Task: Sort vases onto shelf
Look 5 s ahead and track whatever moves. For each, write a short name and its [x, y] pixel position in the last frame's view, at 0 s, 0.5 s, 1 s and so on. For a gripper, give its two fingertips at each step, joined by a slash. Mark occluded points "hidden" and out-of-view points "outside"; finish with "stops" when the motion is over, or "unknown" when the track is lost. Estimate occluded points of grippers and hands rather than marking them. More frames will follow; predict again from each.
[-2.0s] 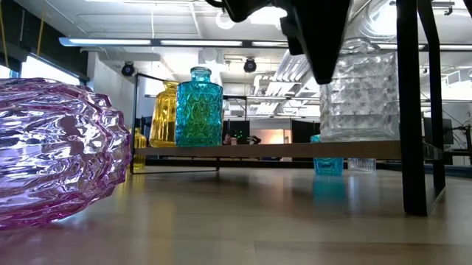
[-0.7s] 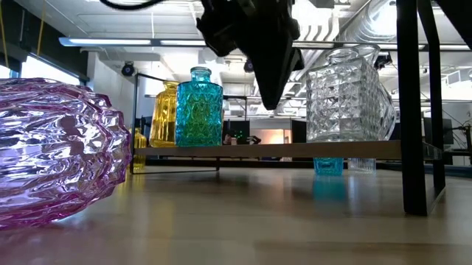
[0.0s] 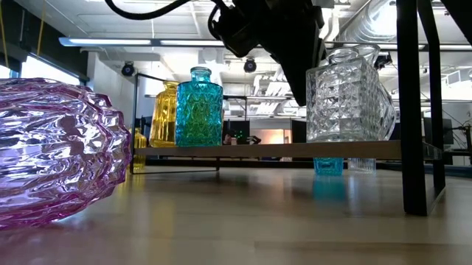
clear square glass vase: [344, 98] [348, 97] [353, 96] [357, 96] stops
robot's right gripper: [302, 105]/[302, 105] [315, 101]/[315, 101] [315, 103]/[315, 103] [325, 102]/[325, 102] [323, 102]/[323, 102] [307, 109]/[307, 109] [303, 111]/[303, 111] [299, 12]/[299, 12] [336, 44]/[336, 44] [331, 91]/[331, 91] [318, 100]/[318, 100]

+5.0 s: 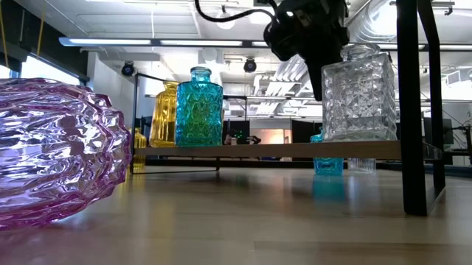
robot's right gripper: [318, 100]/[318, 100] [334, 103]/[334, 103] [337, 101]/[337, 101] [329, 102]/[329, 102] [267, 38]/[267, 38] outside outside outside outside outside outside

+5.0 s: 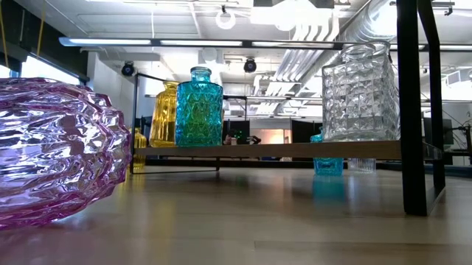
tall pink tapered vase: [58, 150] [58, 150] [58, 150] [58, 150] [58, 150] [47, 149] [34, 148] [53, 141] [121, 99] [123, 52] [142, 37]

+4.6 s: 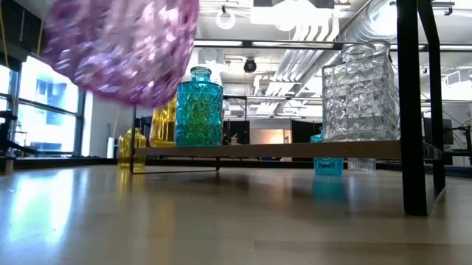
tall pink tapered vase: [123, 43] [146, 35] [169, 28] [196, 28] [229, 41] [259, 57] [261, 75] [262, 90] stops
robot's left gripper: outside outside outside outside outside [278, 9]/outside [279, 36]/[286, 27] [284, 55]/[291, 46] [284, 58]/[292, 48] [287, 51]/[296, 39] [289, 46]/[298, 33]

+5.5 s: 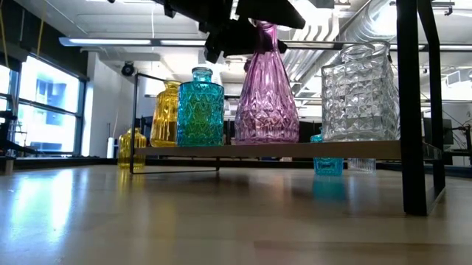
robot's left gripper: [288, 45]/[303, 22] outside outside outside outside [3, 7]/outside outside outside outside outside outside

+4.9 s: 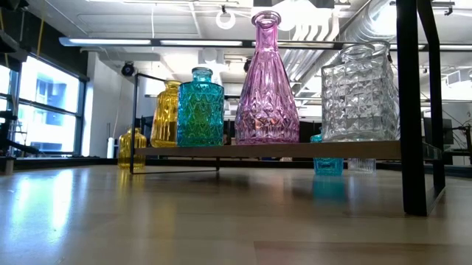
pink ribbed bottle vase: hidden hidden hidden hidden [167, 4] [224, 13] [265, 26] [284, 44] [291, 64] [294, 73] [294, 72]
robot's left gripper: outside outside outside outside outside outside outside [270, 15]/[270, 13] [276, 40]/[276, 39] stops
robot's right gripper: outside outside outside outside outside outside outside [331, 48]/[331, 48] [327, 76]/[327, 76] [326, 90]/[326, 90] [320, 105]/[320, 105]

